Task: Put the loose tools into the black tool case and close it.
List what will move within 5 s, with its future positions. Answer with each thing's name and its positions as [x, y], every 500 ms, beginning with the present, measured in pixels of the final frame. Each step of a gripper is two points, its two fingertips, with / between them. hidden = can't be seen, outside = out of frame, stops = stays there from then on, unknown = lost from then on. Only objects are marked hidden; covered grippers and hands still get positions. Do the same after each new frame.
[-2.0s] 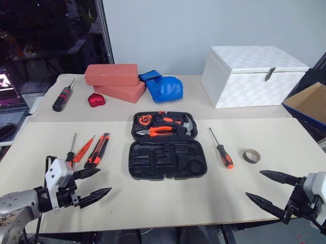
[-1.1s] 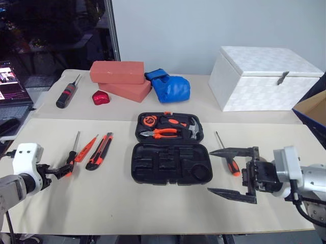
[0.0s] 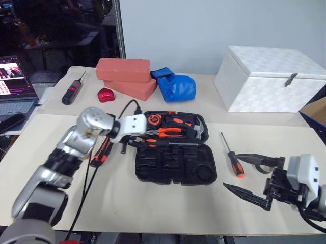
black tool case: [175, 149] [174, 148] [171, 145] [171, 146] [171, 147] [170, 147] [170, 147] [170, 146] [168, 148] stops
black and orange screwdriver: [170, 143] [167, 149] [163, 144] [163, 145] [163, 146] [163, 147] stops
black and orange screwdriver: [233, 157] [231, 156] [231, 156] [230, 156] [229, 156] [219, 155] [201, 152] [184, 150] [177, 154] stops
left gripper: [147, 142]/[148, 147] [148, 147]/[149, 151] [143, 139]/[142, 149] [154, 139]/[154, 146] [165, 139]/[166, 142] [160, 144]/[161, 150] [146, 150]/[149, 163] [133, 155]/[137, 175] [130, 156]/[136, 177] [130, 156]/[136, 176] [107, 145]/[120, 157]
right gripper: [234, 156]/[223, 183] [236, 151]/[224, 180] [232, 149]/[221, 178] [239, 147]/[224, 171] [245, 145]/[227, 164] [241, 149]/[225, 162] [219, 147]/[210, 158] [198, 146]/[195, 153] [189, 151]/[188, 158] [181, 150]/[180, 153] [180, 147]/[179, 152]

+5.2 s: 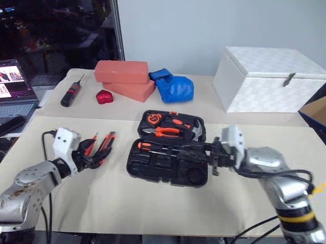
orange voltage tester pen: [90, 147] [89, 147] [96, 136] [146, 151] [154, 156] stops
orange and black utility knife: [102, 150] [102, 150] [103, 149] [104, 149] [104, 149] [104, 149] [105, 149] [104, 149] [107, 148] [112, 147] [117, 145]
left gripper: [95, 140]/[112, 148] [86, 145]/[95, 149] [93, 138]/[97, 141] [137, 150]/[139, 154] [144, 153]/[145, 158] [149, 146]/[149, 151] [154, 144]/[153, 148] [154, 153]/[155, 156] [145, 154]/[148, 158] [130, 148]/[135, 154] [115, 142]/[123, 151]
right gripper: [181, 146]/[179, 152] [191, 146]/[187, 167] [200, 147]/[193, 175] [218, 154]/[208, 184] [221, 157]/[209, 187] [220, 157]/[209, 188] [220, 157]/[208, 188] [218, 157]/[207, 187] [217, 157]/[206, 187] stops

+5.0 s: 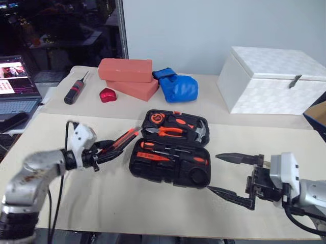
orange and black utility knife: [117, 145] [147, 159] [161, 172] stops
roll of black tape: [267, 169] [267, 169] [266, 168] [265, 168] [267, 169] [267, 169] [267, 169] [229, 170] [203, 175] [202, 179] [200, 179]
left gripper: [115, 142]/[123, 151] [139, 155]/[142, 166] [153, 169]/[156, 179] [157, 165]/[159, 169] [164, 164]/[165, 166] [176, 154]/[177, 169] [182, 145]/[185, 170] [163, 155]/[165, 179] [150, 162]/[152, 185] [149, 159]/[153, 182] [141, 126]/[155, 138]
right gripper: [215, 156]/[207, 187] [227, 162]/[219, 194] [232, 165]/[224, 197] [233, 164]/[223, 196] [245, 166]/[230, 190] [257, 165]/[245, 179] [264, 165]/[257, 171] [226, 169]/[221, 175] [201, 176]/[198, 183] [200, 179]/[197, 187] [197, 149]/[192, 158]

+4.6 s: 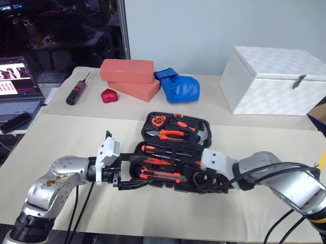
black tool case: [173, 152] [173, 151] [173, 152] [173, 145] [174, 135] [172, 136] [169, 146] [164, 136] [164, 126] stops
black and orange screwdriver: [166, 151] [166, 150] [166, 152] [166, 147] [165, 140] [165, 138] hidden hidden hidden hidden hidden
black and orange screwdriver: [183, 161] [182, 159] [183, 161] [182, 155] [181, 148] [180, 145] hidden hidden hidden hidden hidden
orange voltage tester pen: [156, 161] [155, 159] [155, 161] [155, 156] [155, 149] [154, 146] hidden hidden hidden hidden hidden
orange and black utility knife: [162, 176] [161, 174] [162, 176] [162, 170] [162, 163] [161, 159] hidden hidden hidden hidden hidden
roll of black tape: [202, 179] [199, 178] [200, 182] [200, 175] [198, 166] [196, 163] hidden hidden hidden hidden hidden
left gripper: [149, 159]/[153, 181] [139, 118]/[155, 127] [147, 121]/[150, 125] [146, 115]/[146, 118] [142, 108]/[142, 112] [137, 117]/[137, 121] [131, 141]/[131, 144] [138, 144]/[138, 147] [149, 136]/[150, 138] [154, 133]/[154, 135] [153, 133]/[154, 136]
right gripper: [199, 179]/[197, 188] [197, 141]/[191, 150] [206, 132]/[205, 136] [211, 125]/[210, 127] [214, 117]/[214, 120] [210, 132]/[209, 135] [195, 168]/[194, 170] [188, 150]/[187, 152] [188, 141]/[187, 143] [182, 145]/[181, 147] [178, 140]/[177, 142]

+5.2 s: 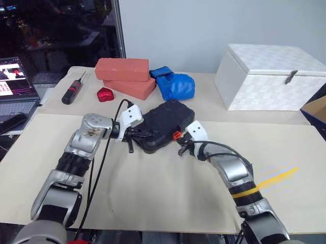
black tool case: [162, 126] [162, 126] [162, 127] [162, 127] [161, 126] [162, 126] [161, 126] [153, 126] [142, 127] [147, 125] [149, 124]
left gripper: [152, 134]/[153, 136] [152, 134]/[153, 136] [152, 135]/[152, 137] [153, 135]/[154, 137] [153, 135]/[153, 137] [154, 135]/[155, 137] [153, 135]/[154, 137] [155, 135]/[155, 137] [157, 143]/[157, 145] [154, 130]/[154, 132] [148, 128]/[149, 130]
right gripper: [177, 139]/[176, 141] [174, 130]/[173, 132] [184, 141]/[183, 143] [173, 141]/[172, 143] [173, 138]/[172, 140] [176, 136]/[175, 138] [181, 134]/[180, 136] [172, 132]/[171, 134] [159, 133]/[158, 135] [166, 130]/[165, 132] [172, 126]/[171, 128]

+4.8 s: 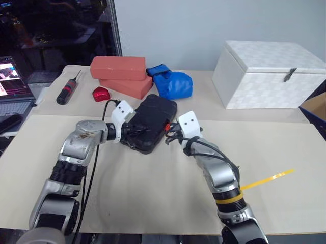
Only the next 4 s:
black tool case: [149, 124] [149, 125] [147, 125] [144, 125] [141, 126] [140, 126] [143, 126] [145, 125] [146, 125]
left gripper: [148, 128]/[148, 130] [149, 128]/[150, 130] [148, 128]/[149, 130] [149, 129]/[150, 131] [150, 129]/[151, 131] [149, 129]/[150, 131] [151, 130]/[151, 132] [132, 142]/[139, 153] [121, 149]/[131, 165]
right gripper: [171, 125]/[170, 127] [173, 128]/[172, 130] [168, 124]/[167, 126] [163, 127]/[162, 129] [159, 130]/[158, 132] [161, 130]/[160, 132] [157, 120]/[156, 123] [199, 139]/[190, 153] [225, 150]/[211, 171]

